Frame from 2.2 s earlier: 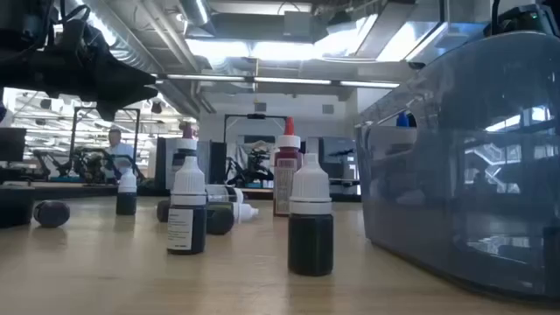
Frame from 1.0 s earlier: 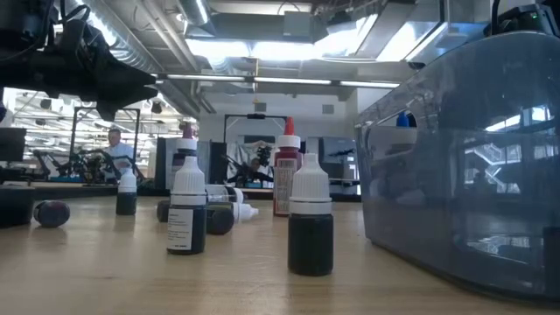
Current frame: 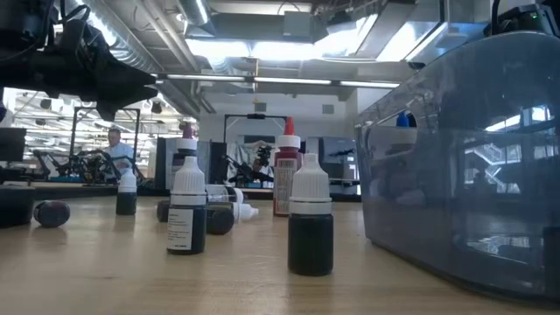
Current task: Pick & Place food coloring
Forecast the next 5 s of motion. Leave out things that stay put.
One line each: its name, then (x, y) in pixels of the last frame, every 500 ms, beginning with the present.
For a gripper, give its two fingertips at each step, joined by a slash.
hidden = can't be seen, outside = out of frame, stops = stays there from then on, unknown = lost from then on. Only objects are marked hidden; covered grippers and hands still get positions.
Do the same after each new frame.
blue-tipped food coloring bottle: (402, 167) (402, 167) (402, 167) (402, 167) (402, 167) (402, 167) (402, 167) (402, 167) (402, 167) (402, 167) (402, 108)
robot's right gripper: (399, 117)/(397, 117) (399, 117)/(397, 117) (399, 117)/(397, 117) (398, 117)/(397, 116) (398, 109)/(396, 114) (389, 12)/(378, 26) (384, 55)/(369, 62) (397, 91)/(377, 99) (402, 138)/(383, 140) (404, 142)/(391, 143) (408, 139)/(396, 140)

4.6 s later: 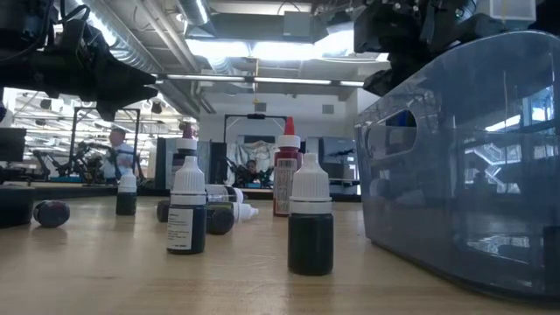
blue-tipped food coloring bottle: (402, 167) (402, 93) (468, 36) hidden hidden (555, 166) (554, 175) stops
robot's right gripper: (404, 142)/(392, 143) (406, 123)/(395, 126) outside/(426, 5) outside/(540, 50) outside/(555, 114) outside outside/(551, 122) outside/(546, 124) outside/(538, 123) (540, 64)/(498, 72) (510, 3)/(485, 19)

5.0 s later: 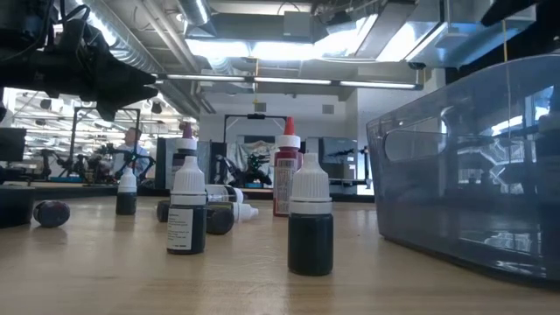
purple food coloring bottle: (185, 170) (185, 170) (185, 170) (185, 170) (185, 170) (185, 170) (188, 167) (211, 135) (263, 90) (326, 74) (383, 64)
robot's left gripper: (159, 94)/(157, 83) (159, 94)/(156, 81) (160, 101)/(159, 82) (181, 113)/(180, 99) (202, 119)/(194, 108) (200, 150)/(192, 144) (199, 155)/(194, 152) (218, 124)/(216, 120) (266, 67)/(265, 60) (344, 66)/(340, 57) outside
robot's right gripper: (510, 3)/(485, 19) (495, 1)/(471, 21) (489, 4)/(467, 21) (456, 25)/(447, 34) (453, 28)/(444, 36) (453, 28)/(444, 36) (453, 28)/(444, 36) (453, 28)/(444, 36) (453, 28)/(444, 36) (450, 20)/(442, 31) (449, 20)/(442, 32)

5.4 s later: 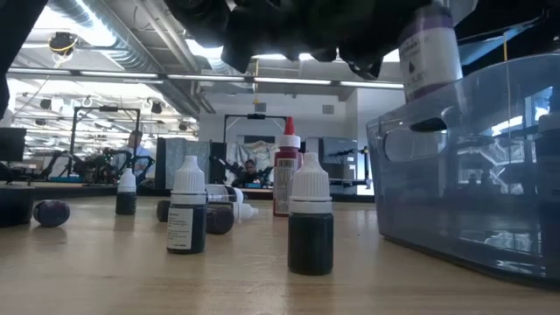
purple food coloring bottle: (430, 56) (425, 104) (420, 152) (418, 162) (416, 161) stops
robot's left gripper: (438, 21)/(428, 5) (437, 116)/(432, 107) (440, 115)/(435, 105) (436, 122)/(431, 109) (437, 124)/(430, 107) (436, 124)/(427, 107) (439, 122)/(428, 101) (438, 116)/(425, 97) (404, 82)/(384, 63) (340, 83)/(328, 70) (318, 103)/(311, 90)
robot's right gripper: (448, 30)/(440, 38) (447, 37)/(438, 42) (447, 37)/(438, 42) (447, 37)/(438, 42) (452, 38)/(440, 45) outside/(447, 11) outside/(492, 1) outside outside/(534, 2) outside outside

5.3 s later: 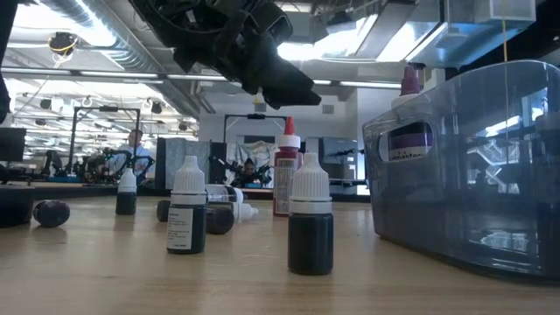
robot's left gripper: (320, 100)/(312, 86) (320, 101)/(313, 85) (320, 101)/(314, 84) (320, 101)/(314, 84) (320, 101)/(314, 84) (320, 101)/(313, 84) (320, 101)/(313, 84) (313, 111)/(306, 95) stops

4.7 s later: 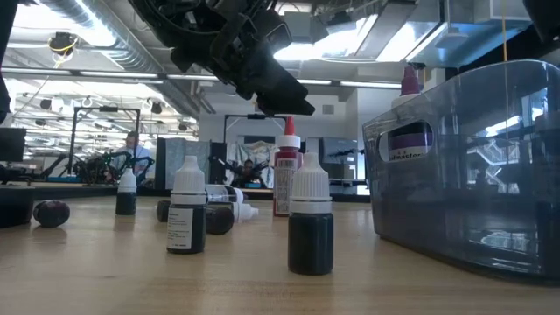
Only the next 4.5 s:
purple food coloring bottle: (413, 164) (420, 162) (424, 162) stops
red food coloring bottle: (288, 170) (288, 170) (288, 170) (288, 170) (288, 170) (288, 170) (288, 170) (308, 146) (361, 76) (415, 31)
robot's left gripper: (313, 111)/(306, 96) (313, 111)/(306, 96) (313, 111)/(306, 95) (311, 100)/(304, 83) (304, 109)/(293, 95) (306, 146)/(299, 139) (303, 151)/(298, 147) (311, 141)/(307, 138) (369, 28)/(364, 19) outside
robot's right gripper: outside outside outside outside/(545, 1) outside/(487, 4) (501, 8)/(489, 15) stops

